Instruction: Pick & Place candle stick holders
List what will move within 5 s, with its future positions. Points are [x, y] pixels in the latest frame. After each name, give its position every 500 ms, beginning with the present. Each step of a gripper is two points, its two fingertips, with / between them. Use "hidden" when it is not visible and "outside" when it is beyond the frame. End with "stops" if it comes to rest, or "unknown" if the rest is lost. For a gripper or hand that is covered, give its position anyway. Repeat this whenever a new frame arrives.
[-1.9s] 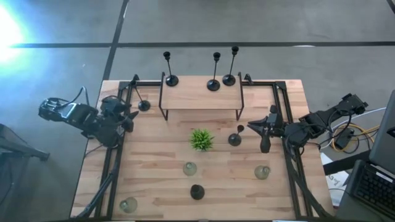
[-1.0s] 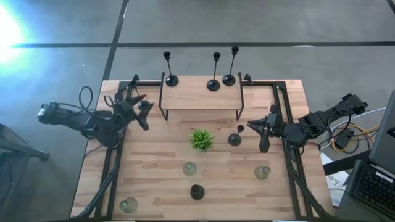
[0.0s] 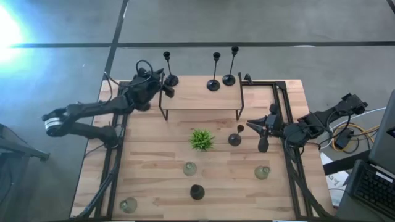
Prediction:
medium black candlestick holder: [170, 70] [170, 70] [170, 70] [170, 70] [175, 70] [184, 67] [197, 68] stops
robot's left gripper: [163, 69]/[171, 74] [159, 61]/[167, 65] [163, 60]/[170, 64] [169, 60]/[173, 62] [178, 63]/[178, 64] [188, 59]/[188, 59] [201, 61]/[202, 62] stops

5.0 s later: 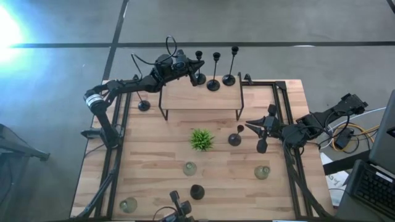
robot's left gripper: [203, 62]/[204, 62] [206, 61]/[206, 62] [205, 62]/[206, 63] [205, 63]/[206, 65] [204, 63]/[205, 65] [203, 63]/[206, 67] [202, 63]/[206, 69] [196, 64]/[200, 71] [181, 74]/[184, 81] [170, 85]/[173, 92] [193, 88]/[195, 96]

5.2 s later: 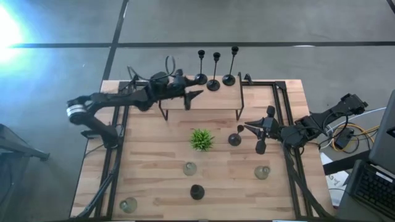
robot's left gripper: [201, 83]/[203, 90] [209, 70]/[213, 77] [212, 68]/[216, 74] [215, 71]/[215, 72] [215, 72]/[215, 72] [216, 73]/[216, 73] [210, 77]/[211, 78] [176, 94]/[177, 96] [148, 98]/[150, 99] [142, 100]/[150, 104] [133, 100]/[142, 102]

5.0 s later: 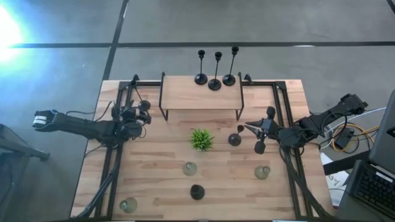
tall black candlestick holder: [140, 97] [140, 97] [140, 97] [140, 93] [136, 74] [156, 67] [173, 68] stops
robot's left gripper: [133, 100]/[142, 102] [133, 95]/[142, 97] [133, 89]/[142, 90] [140, 87]/[141, 87] [130, 66]/[131, 66] [158, 56]/[158, 57] [174, 56]/[175, 57] stops

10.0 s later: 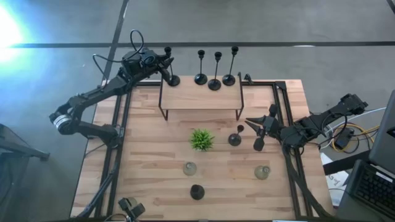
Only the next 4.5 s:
robot's left gripper: [170, 55]/[173, 58] [169, 55]/[175, 62] [155, 66]/[161, 73] [146, 106]/[142, 117] [155, 136]/[147, 145] [173, 156]/[166, 165] [186, 174]/[178, 183] [199, 186]/[190, 194] [199, 192]/[191, 197] [199, 193]/[196, 195]

